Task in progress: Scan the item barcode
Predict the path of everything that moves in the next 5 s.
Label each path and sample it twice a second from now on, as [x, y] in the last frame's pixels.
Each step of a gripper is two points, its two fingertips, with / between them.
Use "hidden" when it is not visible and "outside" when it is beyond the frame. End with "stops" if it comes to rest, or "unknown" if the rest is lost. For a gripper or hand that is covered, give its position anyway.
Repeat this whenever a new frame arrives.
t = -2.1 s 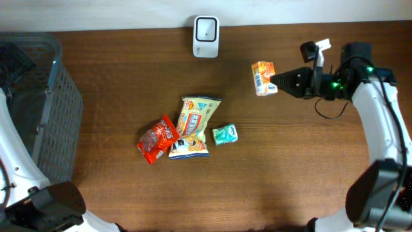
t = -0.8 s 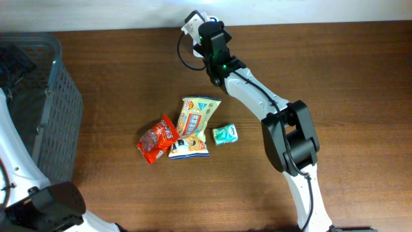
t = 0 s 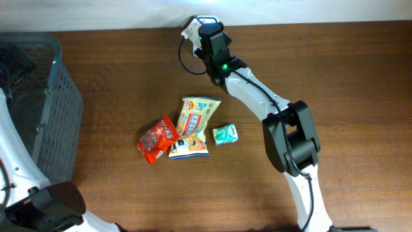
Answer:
orange tissue pack: hidden [256, 47] [335, 101] [332, 115] [332, 121] stops
teal tissue pack: [225, 134] [225, 134] [225, 134] [225, 134] [225, 134] [225, 134] [244, 128] [246, 127] [245, 127] [245, 128] [241, 131]
right gripper: [207, 45]/[216, 40] [261, 48]/[262, 53] [341, 101]/[342, 104] [323, 97]/[329, 102] [273, 112]/[283, 114] [203, 139]/[217, 136] [232, 123]/[241, 125] [255, 107]/[259, 108] [247, 126]/[252, 127] [248, 126]/[251, 125] [244, 128]/[247, 128]

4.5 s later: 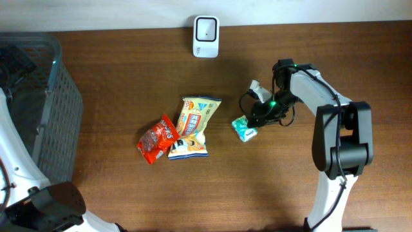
teal tissue pack: [245, 128] [241, 131] [237, 121] [235, 94] [233, 67] [226, 37] hidden hidden hidden [318, 76] [321, 102]
right gripper: [248, 126]/[251, 125] [244, 128]/[247, 128] [241, 118]/[244, 119] [239, 91]/[242, 93] [237, 64]/[240, 68] [225, 35]/[229, 38] [203, 35]/[211, 31] [219, 36]/[228, 33] [264, 51]/[272, 51] [310, 66]/[316, 70] [326, 97]/[333, 101]

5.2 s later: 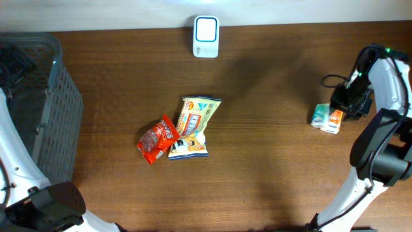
teal tissue pack: [322, 115] [308, 112] [301, 110] stops
pale yellow snack bag: [193, 128] [193, 128] [193, 128] [217, 131] [248, 131] [198, 138] [199, 137] [210, 134] [215, 132] [218, 132] [221, 132]
right gripper: [330, 111]/[343, 119] [253, 108]/[272, 111] [200, 121]/[218, 124] [220, 118]/[227, 121] [234, 117]/[240, 117] [194, 137]/[200, 135] [201, 133]/[207, 131] [216, 125]/[223, 125] [220, 127]/[227, 127] [218, 135]/[225, 134] [216, 142]/[223, 141]

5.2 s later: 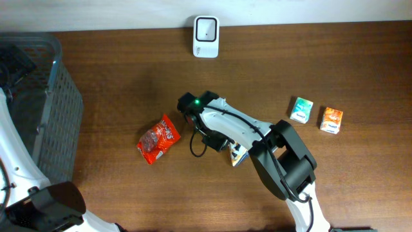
pale yellow snack bag: [222, 131] [204, 132] [194, 131] [211, 127] [217, 125] [217, 125] [217, 125] [202, 127] [201, 131] [209, 134] [241, 131]
right gripper: [216, 145]/[222, 143] [198, 141]/[205, 140] [191, 137]/[197, 136] [209, 119]/[214, 119] [205, 114]/[211, 113] [188, 125]/[200, 117] [188, 131]/[202, 117] [182, 116]/[189, 111] [188, 113]/[193, 112] [201, 113]/[206, 112] [229, 103]/[244, 102]

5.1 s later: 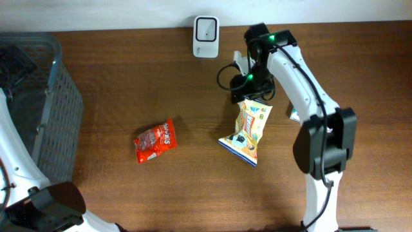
pale yellow snack bag: [248, 131] [248, 131] [248, 130] [248, 129] [251, 124] [234, 116] [203, 133] [231, 137] [232, 141] [235, 144] [237, 144]
right gripper: [234, 102]/[252, 100] [233, 105]/[256, 100] [220, 134]/[241, 115] [209, 160]/[226, 129] [242, 138]/[248, 130] [218, 135]/[223, 128] [203, 124]/[207, 126] [248, 128]/[252, 130] [230, 124]/[243, 125] [214, 128]/[233, 128] [210, 128]/[230, 128]

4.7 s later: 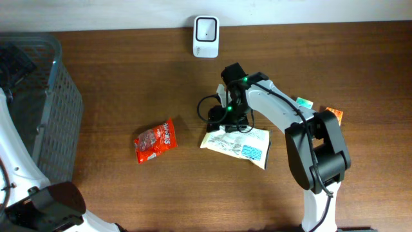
pale yellow snack bag: [237, 144] [237, 144] [237, 143] [237, 139] [236, 134] [236, 133] [234, 134] [233, 122] [218, 102] [219, 88] [237, 81]
right gripper: [209, 130]/[229, 130] [212, 126]/[230, 126] [215, 123]/[231, 122] [216, 114]/[235, 113] [230, 104]/[253, 102] [240, 127]/[257, 123] [240, 134]/[251, 132] [240, 121]/[246, 120] [226, 102]/[233, 105] [220, 79]/[228, 80] [223, 52]/[232, 47]

